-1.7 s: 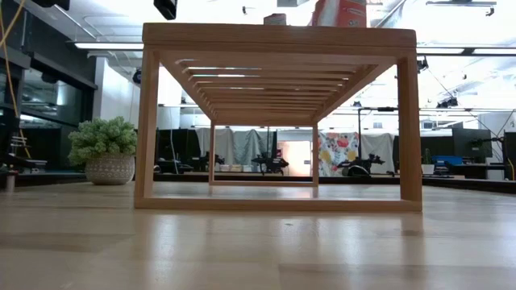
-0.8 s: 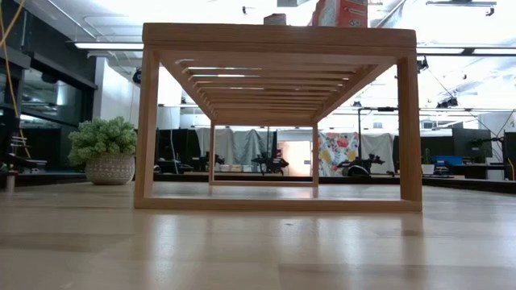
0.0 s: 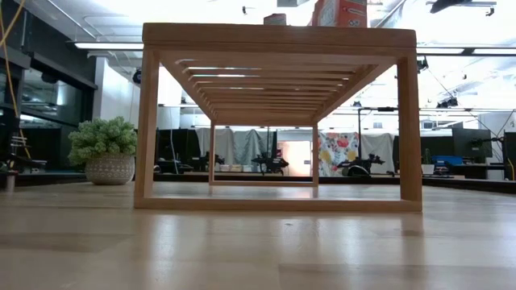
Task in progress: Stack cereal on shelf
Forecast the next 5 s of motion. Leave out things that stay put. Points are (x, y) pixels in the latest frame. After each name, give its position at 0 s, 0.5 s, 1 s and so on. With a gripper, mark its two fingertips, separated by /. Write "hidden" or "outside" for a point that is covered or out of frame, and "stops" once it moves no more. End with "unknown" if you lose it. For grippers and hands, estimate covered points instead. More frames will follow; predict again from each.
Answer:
orange cereal box: hidden hidden hidden hidden hidden hidden (272, 6) (275, 7) (274, 9) (281, 9) (285, 9)
right gripper: (431, 12)/(424, 0) (431, 27)/(423, 5) (429, 24)/(420, 2) (428, 24)/(419, 2) (426, 24)/(417, 2) (425, 26)/(416, 5) (424, 29)/(415, 9) (420, 29)/(410, 8) (419, 27)/(408, 6) stops

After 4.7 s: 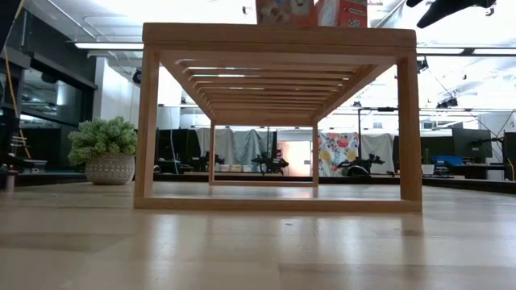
orange cereal box: (285, 9) (285, 9) (285, 9) (285, 10) (285, 10) (285, 10) (285, 10) (285, 10) (285, 10) (295, 10) (306, 10)
left gripper: outside outside outside outside outside outside outside outside (240, 27)/(234, 24) (255, 27)/(252, 25) (273, 27)/(274, 27)
right gripper: (418, 27)/(407, 6) (417, 25)/(406, 4) (415, 24)/(405, 2) (414, 23)/(404, 0) (413, 23)/(404, 0) (413, 23)/(403, 0) (412, 22)/(403, 0) (410, 21)/(403, 0) (408, 20)/(403, 0) (412, 25)/(404, 5) (417, 32)/(405, 12)

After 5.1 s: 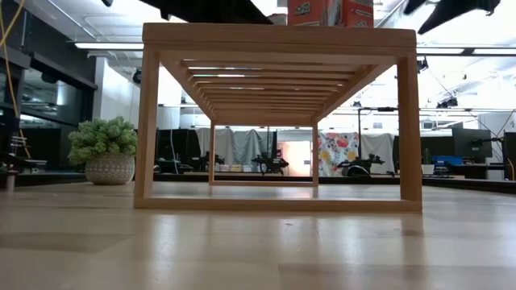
orange cereal box: (351, 10) (351, 10) (351, 10) (340, 10) stops
orange cereal box: (309, 10) (309, 10) (309, 10) (304, 10) (299, 10) stops
left gripper: (277, 27)/(279, 27) (268, 29)/(271, 29) (268, 29)/(271, 29) (273, 28)/(275, 28) (272, 29)/(274, 29) (267, 30)/(269, 30) (268, 30)/(271, 30) (267, 29)/(269, 29) (264, 28)/(267, 28) (152, 17)/(153, 13) (139, 40)/(140, 36)
right gripper: (418, 33)/(405, 13) (405, 43)/(402, 38) (393, 40)/(389, 37) (372, 37)/(368, 34) (368, 35)/(364, 32) (379, 35)/(376, 32) outside outside outside outside outside

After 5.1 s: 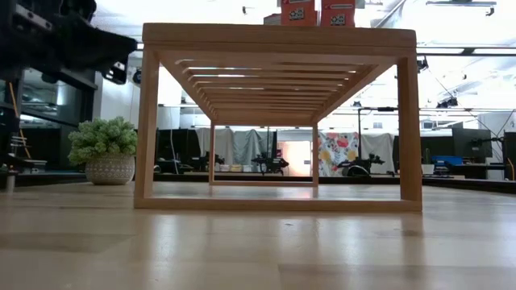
left gripper: (136, 46)/(137, 42) (136, 57)/(138, 53) (136, 64)/(138, 60) (135, 62)/(137, 58) (131, 57)/(133, 53) (127, 51)/(128, 47) (117, 40)/(118, 36) (123, 57)/(124, 53) (126, 64)/(127, 60) stops
right gripper: outside outside (438, 44)/(439, 49) (410, 61)/(412, 65) (408, 70)/(409, 75) (405, 79)/(407, 84) (405, 67)/(406, 72) stops

